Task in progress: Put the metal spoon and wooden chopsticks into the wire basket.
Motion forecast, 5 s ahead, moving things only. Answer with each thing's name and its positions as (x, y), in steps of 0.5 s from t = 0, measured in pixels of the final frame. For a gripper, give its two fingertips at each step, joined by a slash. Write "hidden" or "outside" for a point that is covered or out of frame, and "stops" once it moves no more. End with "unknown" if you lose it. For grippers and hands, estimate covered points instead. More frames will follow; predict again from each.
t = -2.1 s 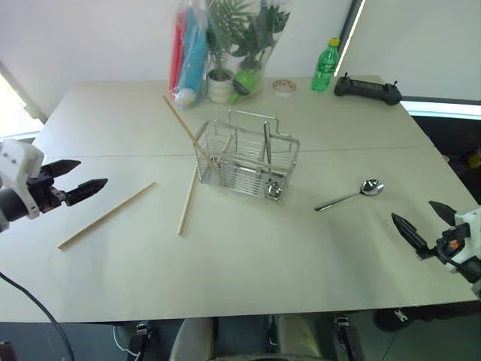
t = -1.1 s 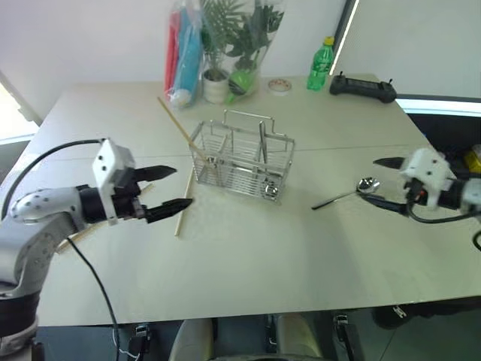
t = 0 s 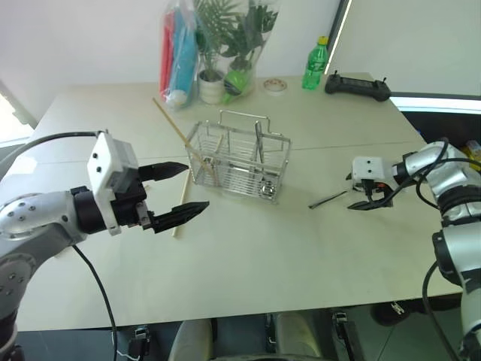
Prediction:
metal spoon: (352, 196) (347, 192) (340, 189) (349, 220) (309, 60) (268, 88) (269, 114) (270, 140) (271, 161) stops
left gripper: (189, 167)/(210, 202) (190, 167)/(210, 204) (191, 156)/(210, 196) (188, 144)/(207, 182) (192, 134)/(210, 170) (191, 129)/(210, 167) (165, 136)/(183, 170) (140, 143)/(156, 173) (126, 150)/(140, 175) (138, 174)/(151, 196) (141, 174)/(149, 188)
right gripper: (346, 178)/(347, 208) (343, 185)/(342, 196) (341, 188)/(340, 190) (351, 220)/(349, 223) (309, 74)/(306, 79) (268, 102)/(265, 105) (287, 129)/(280, 146) (305, 156)/(295, 186) (322, 175)/(306, 213) (330, 174)/(307, 210) (329, 186)/(310, 223)

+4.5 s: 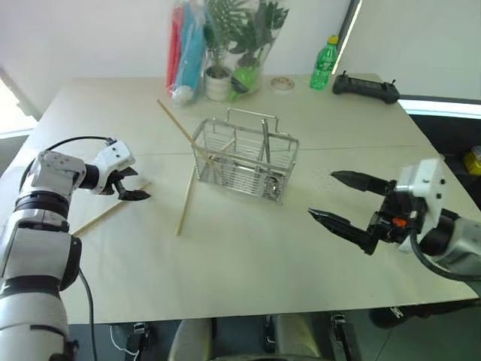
wooden chopstick: (107, 216) (105, 211) (103, 205) (125, 47) (204, 29) (213, 83) (217, 128) stops
left gripper: (138, 174)/(151, 196) (141, 174)/(149, 188) (144, 179)/(147, 181) outside outside outside (124, 4)/(132, 6) (181, 135)/(187, 138) (199, 150)/(206, 156) (202, 156)/(207, 162) (198, 159)/(201, 162)
right gripper: (330, 174)/(307, 210) (329, 186)/(310, 223) (323, 203)/(310, 243) (325, 204)/(312, 243) (325, 194)/(310, 232) (328, 195)/(310, 230) (328, 197)/(309, 229) (322, 205)/(302, 235) (320, 207)/(298, 236) (325, 202)/(301, 229) (322, 215)/(299, 245)

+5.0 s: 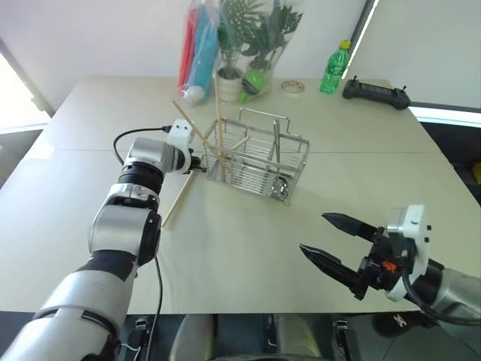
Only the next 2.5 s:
wooden chopstick: (183, 190) (154, 188) (135, 20) (213, 56) (213, 107) (213, 127)
left gripper: (198, 159)/(201, 162) (171, 150)/(173, 153) outside (213, 0)/(218, 0) (195, 5)/(215, 21) (177, 40)/(193, 82)
right gripper: (322, 215)/(299, 245) (321, 208)/(300, 240) (322, 201)/(302, 233) (332, 197)/(311, 226) (345, 191)/(322, 220) (364, 182)/(340, 212)

